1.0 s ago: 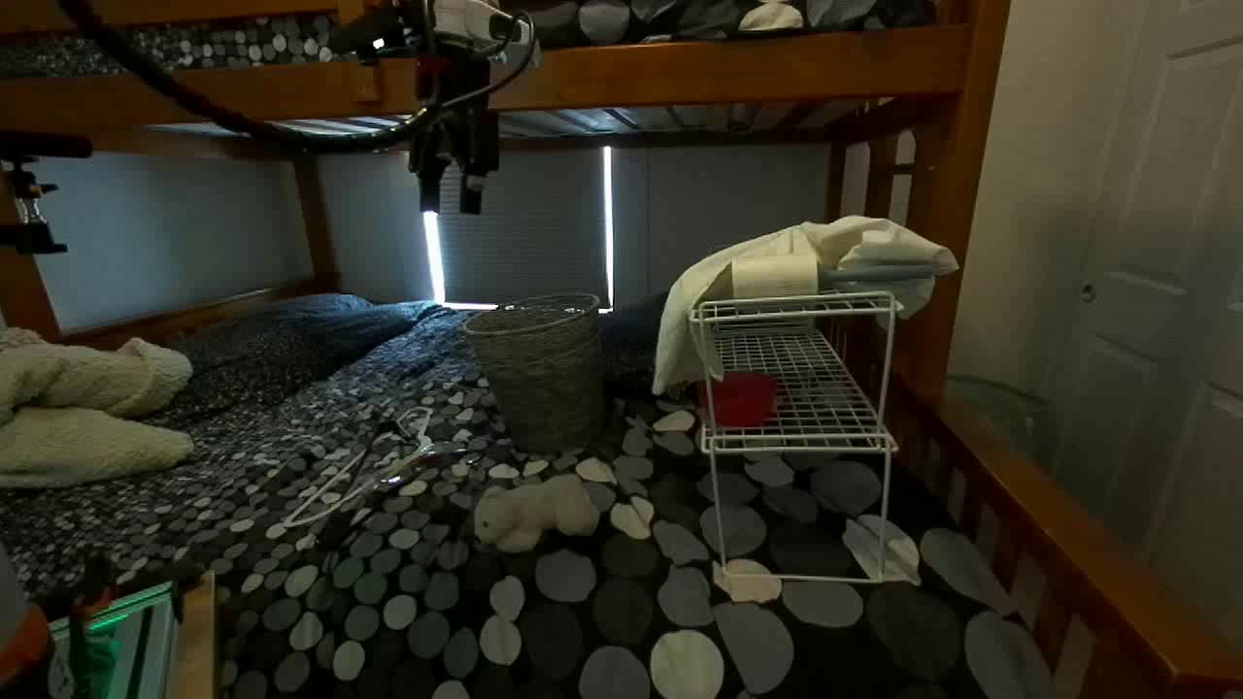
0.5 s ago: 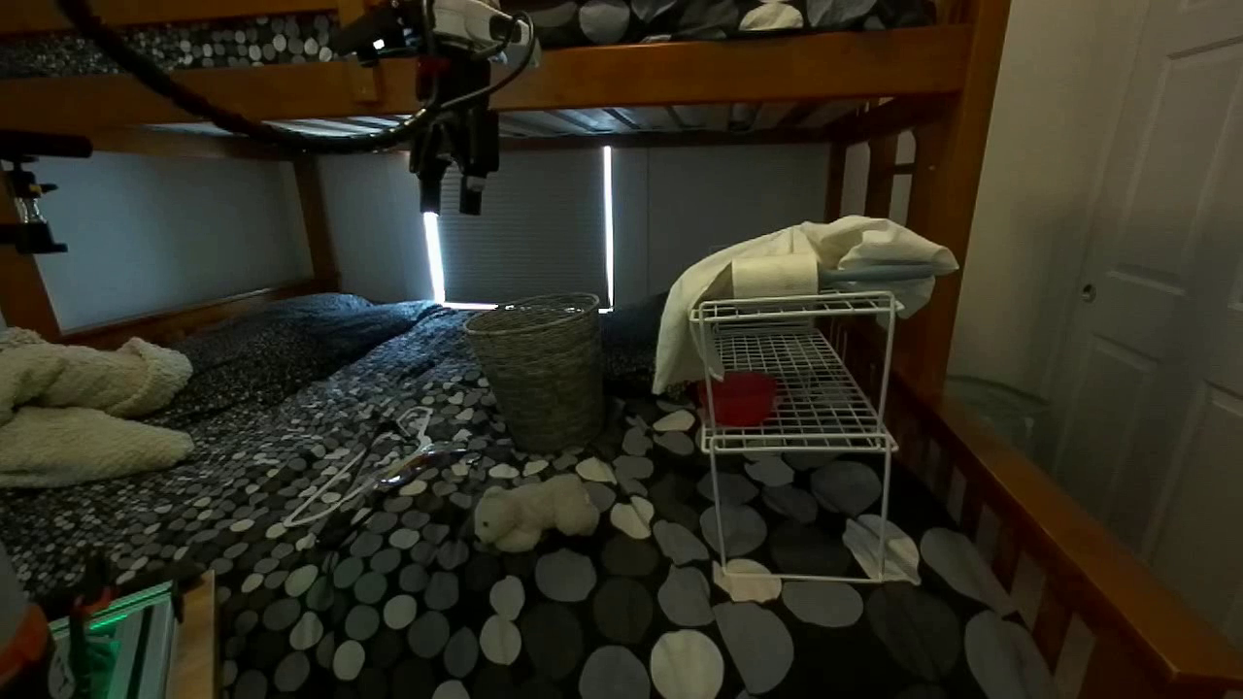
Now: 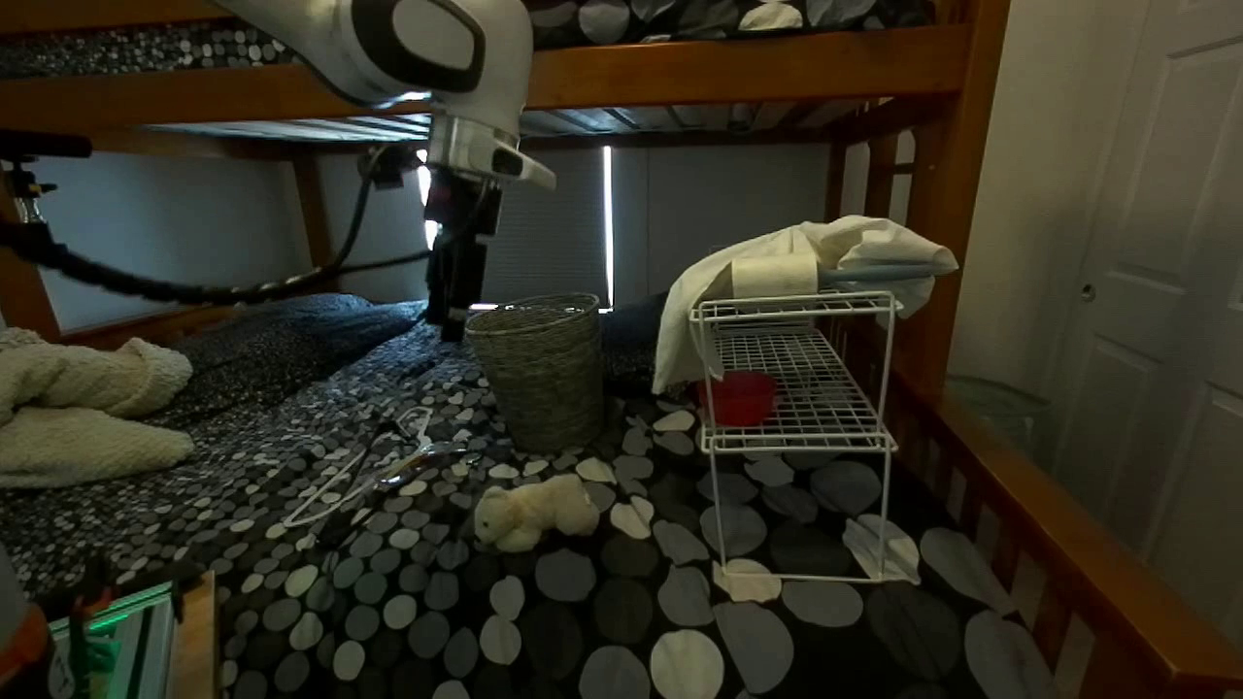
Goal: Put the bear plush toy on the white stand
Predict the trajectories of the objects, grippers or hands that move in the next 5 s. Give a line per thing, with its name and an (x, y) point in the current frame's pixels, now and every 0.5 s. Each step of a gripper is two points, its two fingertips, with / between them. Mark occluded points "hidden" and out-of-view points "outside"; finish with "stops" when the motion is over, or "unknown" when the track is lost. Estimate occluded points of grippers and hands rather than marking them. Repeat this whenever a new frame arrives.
cream bear plush toy: (536, 511) (536, 511) (536, 511) (536, 511) (537, 513) (538, 516) (539, 512) (541, 504) (542, 467) (543, 404) (550, 324)
gripper: (454, 340)/(437, 325) (435, 497)/(434, 478) (458, 500)/(456, 479) (516, 435)/(517, 404) (541, 472)/(544, 428) (501, 555)/(511, 507) (518, 546)/(519, 521) (518, 509)/(518, 505) (539, 441)/(537, 438) (539, 405)/(537, 403) (531, 305)/(529, 303)

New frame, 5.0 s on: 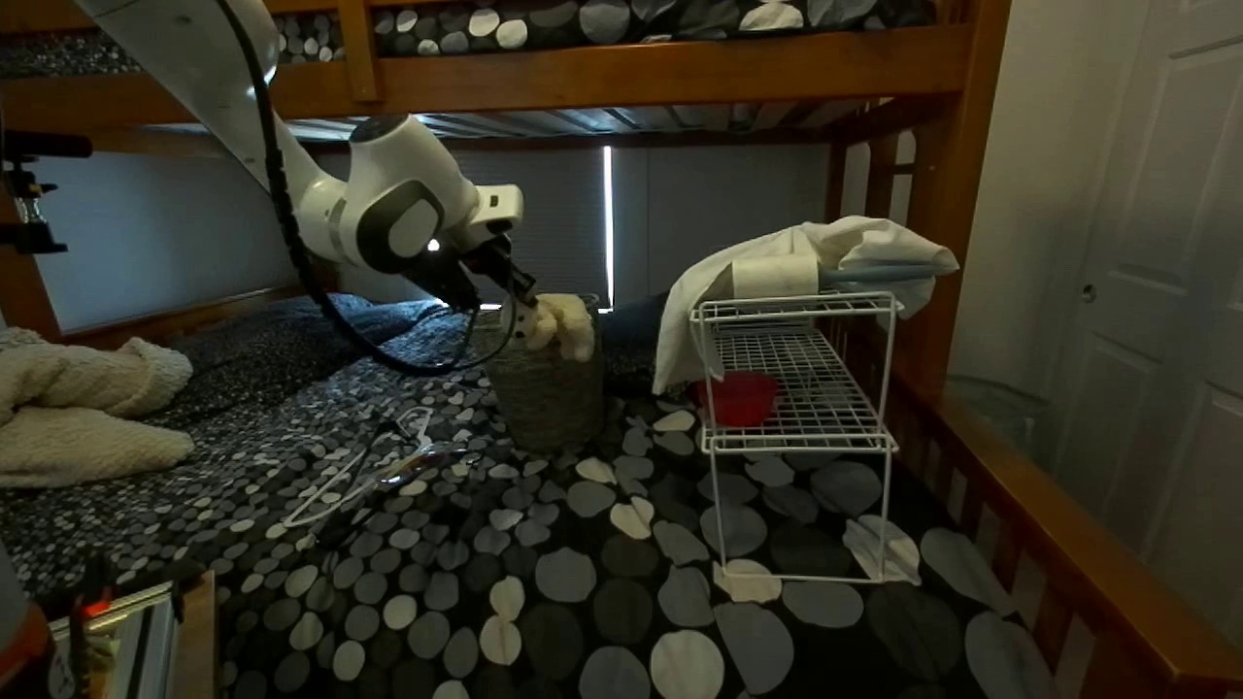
cream bear plush toy: (550, 324) (615, 240) (688, 235) (722, 220) (740, 194) (767, 191) (762, 212) (749, 239) stops
gripper: (531, 305)/(529, 303) (595, 228)/(592, 228) (665, 221)/(662, 220) (701, 205)/(698, 203) (715, 178)/(711, 177) (747, 173)/(744, 171) (753, 189)/(748, 185) (769, 197)/(745, 181) (676, 168)/(641, 151) (675, 196)/(635, 188) (678, 259)/(635, 261)

